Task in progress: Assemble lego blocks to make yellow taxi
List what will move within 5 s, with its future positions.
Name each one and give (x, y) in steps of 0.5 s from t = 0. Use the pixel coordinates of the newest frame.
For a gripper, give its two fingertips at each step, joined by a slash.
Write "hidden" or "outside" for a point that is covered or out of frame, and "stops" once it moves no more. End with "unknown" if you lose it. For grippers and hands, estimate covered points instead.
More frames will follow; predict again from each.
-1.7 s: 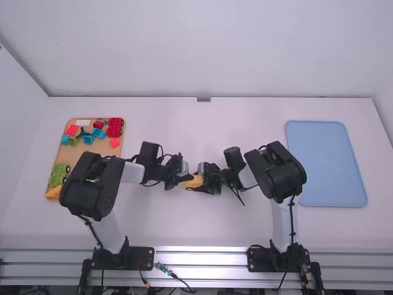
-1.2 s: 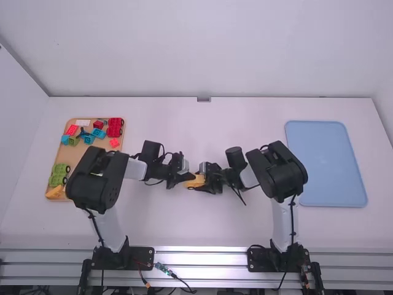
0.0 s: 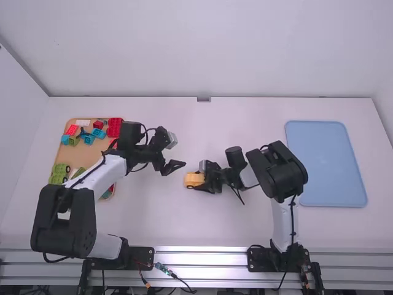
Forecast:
robot's left gripper: (176, 143)/(185, 163) (175, 142)/(184, 163) (174, 142)/(183, 162) (173, 142)/(182, 162) (170, 147)/(181, 164) (126, 137)/(146, 139) (72, 181)/(77, 156) (73, 187)/(70, 162) (51, 187)/(50, 162) (58, 198)/(54, 176) (60, 204)/(56, 190)
robot's right gripper: (195, 187)/(196, 175) (198, 188)/(200, 174) (202, 191)/(206, 170) (212, 194)/(217, 172) (227, 188)/(236, 166) (225, 172)/(238, 150) (227, 166)/(241, 144) stops

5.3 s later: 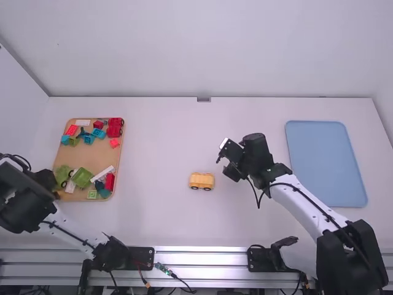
green lego car base with wheels: (62, 176) (64, 174) (65, 173) (65, 172) (66, 172) (67, 168) (69, 164) stops
robot's left gripper: (59, 198)/(56, 185) (56, 192)/(56, 179) (61, 192)/(65, 169) (46, 196)/(52, 176) (52, 192)/(55, 185) (56, 193)/(61, 181) (56, 192)/(61, 181) (58, 191)/(61, 183) (60, 188)/(62, 183) (61, 187)/(62, 182) (64, 147)/(68, 143)
robot's right gripper: (225, 166)/(239, 144) (225, 166)/(239, 144) (225, 166)/(239, 144) (225, 166)/(239, 144) (224, 166)/(238, 144) (224, 166)/(238, 144) (224, 166)/(238, 145) (225, 166)/(238, 145) (224, 166)/(238, 145) (221, 164)/(236, 143) (212, 160)/(230, 141)

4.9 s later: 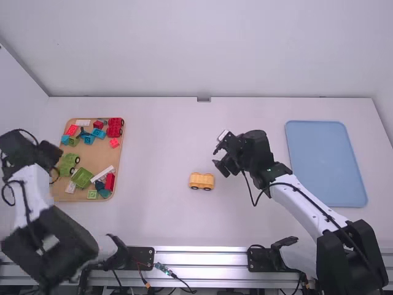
yellow sloped lego block: hidden (150, 157) (160, 157) hidden hidden hidden hidden hidden hidden (206, 165) (207, 166)
robot's left gripper: (51, 156)/(55, 152) (131, 152)/(136, 154) (162, 159)/(166, 163) (185, 151)/(187, 156) (192, 151)/(194, 156) (199, 154)/(200, 159) (199, 153)/(200, 158) (198, 152)/(200, 157) (193, 143)/(203, 170) (185, 142)/(193, 169) (197, 153)/(200, 176)
robot's right gripper: (214, 160)/(230, 140) (210, 148)/(226, 134) (204, 157)/(214, 147) (202, 161)/(209, 151) (204, 161)/(208, 150) (201, 160)/(204, 151) (201, 157)/(203, 153) (202, 156)/(203, 154) (203, 157)/(205, 154) (207, 166)/(208, 161) (208, 168)/(208, 162)

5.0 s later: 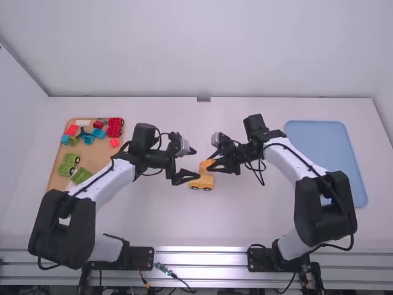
yellow sloped lego block: (207, 166) (206, 167) (207, 169) (207, 169) (206, 169) (206, 168) (206, 168) (207, 167) (208, 165) (202, 160) (193, 160)
robot's left gripper: (197, 153)/(200, 176) (201, 156)/(203, 178) (203, 159)/(204, 179) (204, 162)/(204, 177) (204, 163)/(205, 176) (205, 163)/(205, 175) (207, 166)/(206, 176) (206, 168)/(206, 173) (207, 165)/(207, 170) (200, 159)/(201, 165) (191, 160)/(193, 165)
robot's right gripper: (208, 168)/(208, 162) (207, 170)/(207, 164) (208, 173)/(207, 167) (208, 173)/(207, 166) (207, 173)/(206, 166) (207, 173)/(206, 166) (207, 173)/(206, 166) (208, 172)/(207, 166) (209, 172)/(207, 162) (217, 175)/(216, 152) (226, 161)/(232, 142)

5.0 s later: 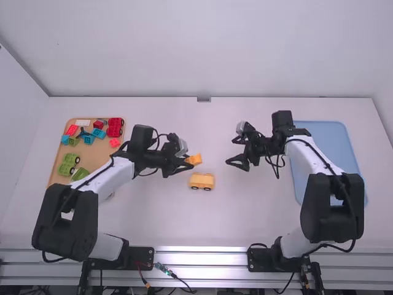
yellow sloped lego block: (193, 160) (192, 164) (192, 168) (193, 172) (194, 176) (195, 176) (196, 176) (197, 177) (199, 178) stops
robot's left gripper: (191, 160)/(193, 165) (189, 165)/(190, 171) (194, 170)/(194, 176) (194, 171)/(194, 177) (193, 175)/(193, 181) (192, 175)/(192, 181) (195, 176)/(195, 181) (195, 175)/(195, 181) (195, 176)/(195, 182) (196, 176)/(197, 181) (198, 176)/(199, 181)
robot's right gripper: (226, 161)/(232, 142) (208, 181)/(213, 157) (206, 195)/(213, 172) (203, 191)/(208, 168) (197, 191)/(201, 169) (202, 190)/(206, 170) (203, 191)/(205, 173) (200, 188)/(202, 175) stops

